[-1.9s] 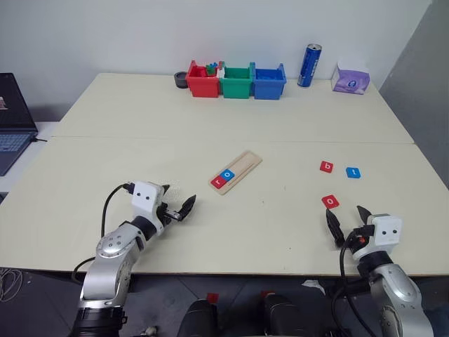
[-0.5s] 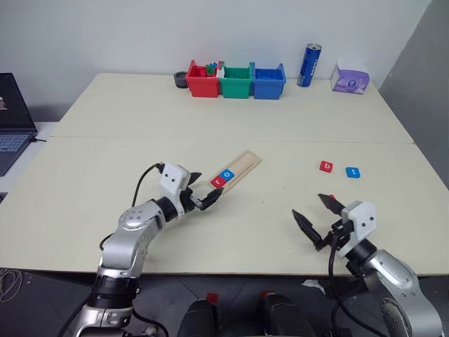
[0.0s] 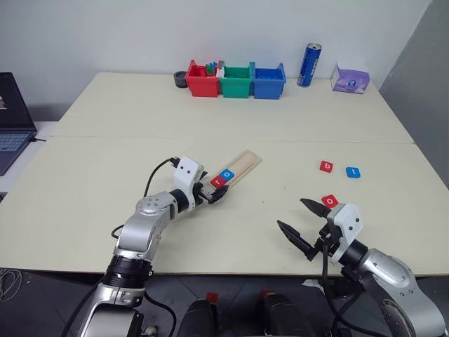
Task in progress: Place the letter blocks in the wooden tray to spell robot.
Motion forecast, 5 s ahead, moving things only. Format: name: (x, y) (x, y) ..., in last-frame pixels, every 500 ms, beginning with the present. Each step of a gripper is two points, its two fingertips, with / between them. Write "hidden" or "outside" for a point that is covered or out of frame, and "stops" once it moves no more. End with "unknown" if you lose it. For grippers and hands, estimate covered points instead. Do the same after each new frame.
wooden tray: (235, 172) (235, 172) (235, 172) (236, 172) (238, 178) (270, 222) (273, 224) (277, 227) (279, 228) stops
red letter r block: (218, 182) (218, 182) (219, 182) (219, 182) (219, 187) (241, 221) (245, 223) (248, 224) stops
blue letter o block: (227, 175) (227, 175) (227, 175) (228, 175) (229, 181) (256, 220) (260, 222) (263, 224) stops
left gripper: (208, 172)/(229, 185) (214, 173)/(235, 186) (217, 173)/(236, 187) (219, 175)/(235, 187) (220, 180)/(234, 194) (248, 211)/(251, 236) (246, 205)/(248, 232) (244, 200)/(246, 229) (235, 190)/(240, 220) (227, 190)/(233, 219) (225, 191)/(232, 220)
right gripper: (277, 220)/(300, 199) (275, 221)/(298, 200) (273, 224)/(295, 201) (268, 226)/(289, 203) (265, 227)/(286, 201) (300, 255)/(318, 227) (304, 248)/(322, 222) (307, 241)/(327, 217) (313, 203)/(337, 186) (315, 173)/(339, 167) (318, 167)/(336, 166)

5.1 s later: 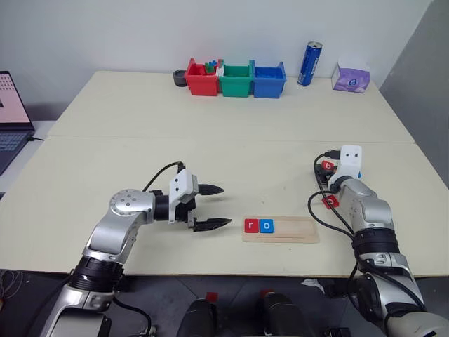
red letter b block: (328, 166) (328, 174) (337, 211) (342, 230) (342, 230) (340, 229) (330, 226) (311, 225) (291, 224) (283, 224) (283, 224)
left gripper: (224, 191)/(232, 220) (221, 204)/(225, 237) (224, 211)/(225, 246) (226, 212)/(226, 247) (227, 209)/(228, 245) (228, 209)/(228, 245) (226, 210)/(227, 245) (225, 209)/(226, 244) (224, 208)/(225, 243) (217, 213)/(220, 247) (217, 214)/(219, 249)
right gripper: (319, 167)/(335, 166) (321, 176)/(337, 174) (329, 212)/(346, 210) (333, 227)/(354, 217) (339, 235)/(354, 211) (333, 240)/(340, 216) (327, 233)/(331, 219) (309, 232)/(311, 217) (290, 231)/(291, 216) (282, 234)/(282, 213) (275, 222)/(275, 195)

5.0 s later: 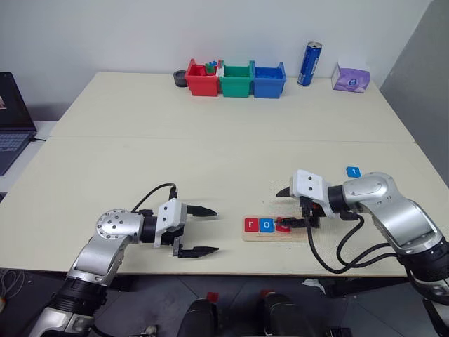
red letter o block: hidden hidden (330, 201) hidden (330, 201) (330, 201) hidden (330, 201) (328, 201) (339, 224) (342, 230)
left gripper: (217, 214)/(219, 249) (220, 213)/(222, 247) (220, 213)/(222, 247) (221, 211)/(223, 246) (221, 211)/(223, 246) (222, 212)/(224, 247) (222, 211)/(224, 246) (224, 208)/(227, 243) stops
right gripper: (275, 222)/(275, 195) (279, 207)/(278, 205) (279, 216)/(279, 214) (282, 215)/(282, 213) (289, 223)/(289, 221) (284, 227)/(285, 225) (289, 215)/(290, 208) (311, 204)/(330, 196) (319, 202)/(336, 196) (331, 225)/(347, 220) (323, 220)/(348, 216)

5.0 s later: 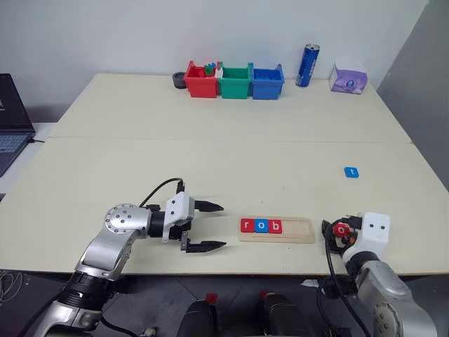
red letter o block: (342, 230) (342, 230) (342, 230) (325, 224) (298, 227) (291, 225) stops
blue letter t block: (353, 172) (353, 172) (353, 172) (353, 172) (353, 172) (353, 172) (353, 172) (353, 172) (353, 172) (353, 172) (354, 187)
right gripper: (323, 220)/(348, 216) (330, 241)/(346, 219) (334, 239)/(340, 220) (318, 231)/(320, 215) (293, 234)/(293, 218) (286, 233)/(286, 217) (287, 227)/(291, 209) (292, 213)/(304, 189) (328, 182)/(357, 176) (341, 171)/(362, 170) (345, 185)/(363, 185)

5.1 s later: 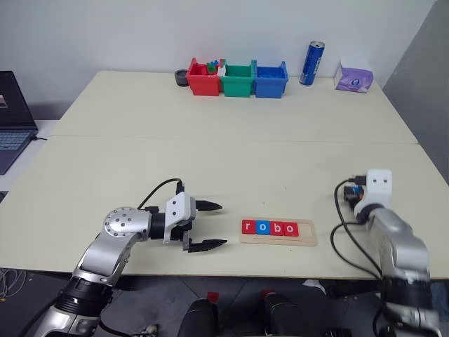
blue letter t block: (354, 190) (346, 222) (345, 223) (344, 223) (333, 225) (319, 228) (310, 229) (305, 228) (302, 227) stops
right gripper: (346, 190)/(363, 189) (339, 213)/(360, 211) (343, 193)/(370, 189) (340, 234)/(358, 213) (330, 235)/(341, 213) (317, 236)/(321, 218) (308, 237)/(308, 220) (304, 236)/(303, 220) (301, 236)/(299, 218) (300, 236)/(298, 213) (299, 236)/(297, 208)

